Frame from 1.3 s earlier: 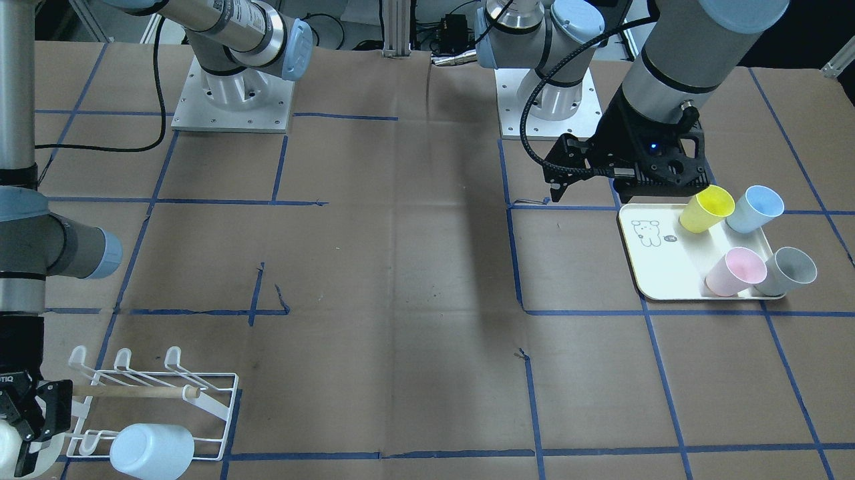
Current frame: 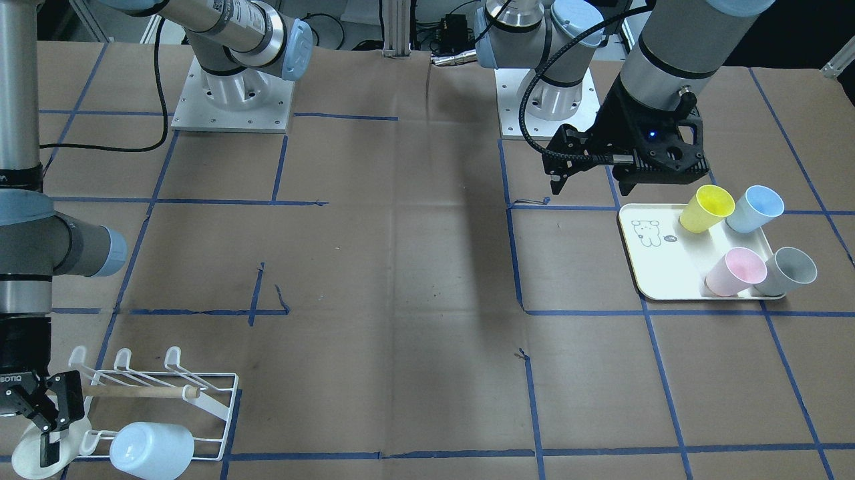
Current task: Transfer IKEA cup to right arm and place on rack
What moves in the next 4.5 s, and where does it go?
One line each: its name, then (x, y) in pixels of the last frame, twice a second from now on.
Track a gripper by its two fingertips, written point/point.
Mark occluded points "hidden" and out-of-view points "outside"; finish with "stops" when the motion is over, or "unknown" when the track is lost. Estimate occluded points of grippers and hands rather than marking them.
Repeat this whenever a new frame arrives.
robot's right gripper: (43, 466)/outside (11, 460)/outside (1, 389)/outside (126, 269)/(71, 268) (231, 186)/(168, 189) (247, 155)/(184, 152) (249, 144)/(187, 140) (251, 148)/(189, 144) stops

